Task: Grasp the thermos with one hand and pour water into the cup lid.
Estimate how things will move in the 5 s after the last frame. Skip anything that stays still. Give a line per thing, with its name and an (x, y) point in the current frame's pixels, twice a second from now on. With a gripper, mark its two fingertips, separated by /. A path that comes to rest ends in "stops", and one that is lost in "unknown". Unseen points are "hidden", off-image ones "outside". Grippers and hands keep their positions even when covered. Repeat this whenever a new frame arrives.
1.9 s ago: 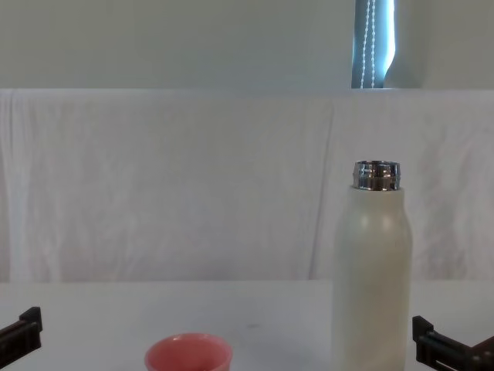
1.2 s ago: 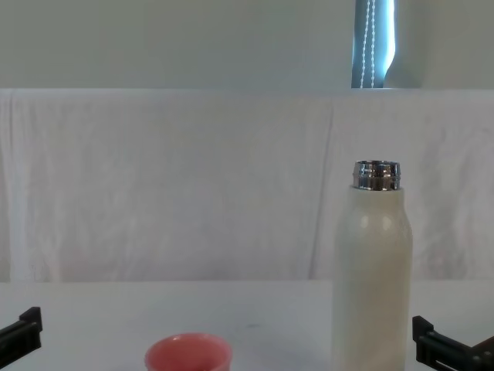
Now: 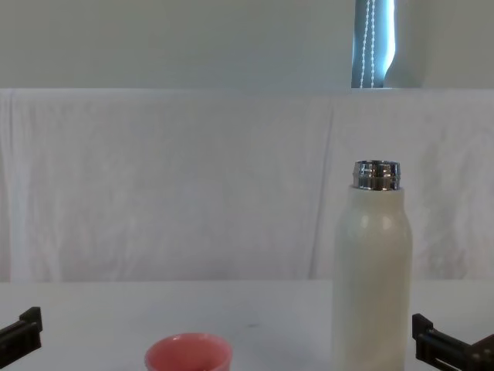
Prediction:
cream thermos bottle: (372, 286) (372, 286) (372, 286) (372, 286) (371, 286) (368, 285) (369, 285) (372, 285) (374, 284) (356, 261) (338, 243)
robot's right gripper: (415, 309)/outside (390, 305)/(467, 296) (371, 296)/(444, 291) (356, 286)/(427, 280) (339, 276)/(410, 271) (332, 272)/(402, 266) (331, 275)/(399, 270) (329, 270)/(395, 264) (332, 271)/(394, 267) (310, 249)/(373, 234) (291, 248)/(349, 211)

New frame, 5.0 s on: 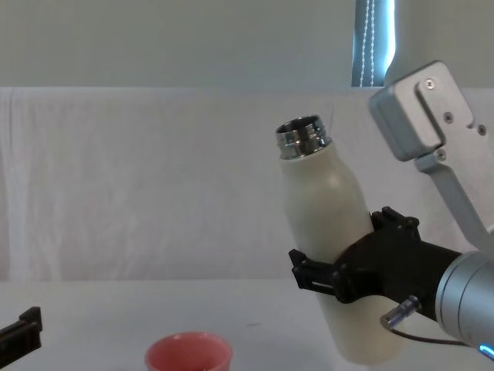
cream thermos bottle: (338, 243) (331, 257) (323, 270) (326, 277) (327, 281) (329, 278) (328, 277) (328, 278) (330, 273) (330, 271) (330, 269)
robot's right gripper: (291, 248)/(349, 211) (288, 264)/(338, 211) (285, 296)/(321, 228) (293, 312)/(316, 239) (297, 320)/(311, 246) (302, 317)/(310, 243) (307, 318)/(310, 245) (306, 316)/(306, 243) (308, 310)/(307, 237) (308, 309)/(306, 235) (310, 306)/(307, 233)

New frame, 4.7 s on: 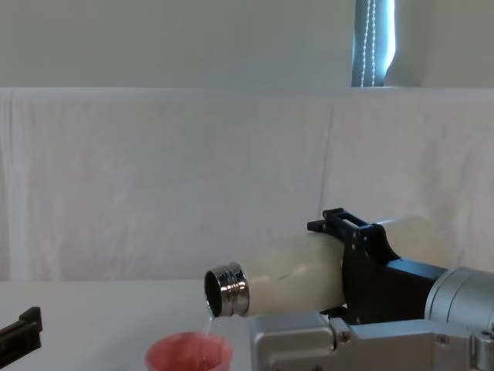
cream thermos bottle: (330, 270) (331, 268) (332, 266) (333, 263) (334, 260) (346, 258) (365, 249) (366, 247) (356, 250) (351, 263) (348, 270)
robot's right gripper: (308, 308)/(306, 234) (310, 306)/(307, 232) (310, 306)/(306, 232) (310, 305)/(310, 231) (304, 300)/(319, 225) (312, 284)/(345, 215) (323, 263)/(373, 213) (317, 246)/(376, 216) (310, 245)/(370, 225) (309, 250)/(368, 239) (302, 252)/(360, 243)

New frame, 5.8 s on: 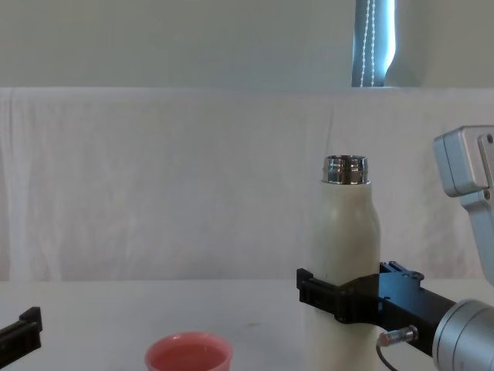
cream thermos bottle: (344, 281) (345, 282) (345, 283) (351, 282) (355, 282) stops
robot's right gripper: (302, 266)/(360, 257) (301, 264)/(362, 254) (303, 269)/(364, 259) (319, 274)/(381, 263) (337, 282)/(400, 272) (365, 283)/(433, 271) (393, 306)/(467, 293) (396, 331)/(470, 318) (376, 346)/(450, 331) (382, 337)/(456, 322) (382, 338)/(456, 323)

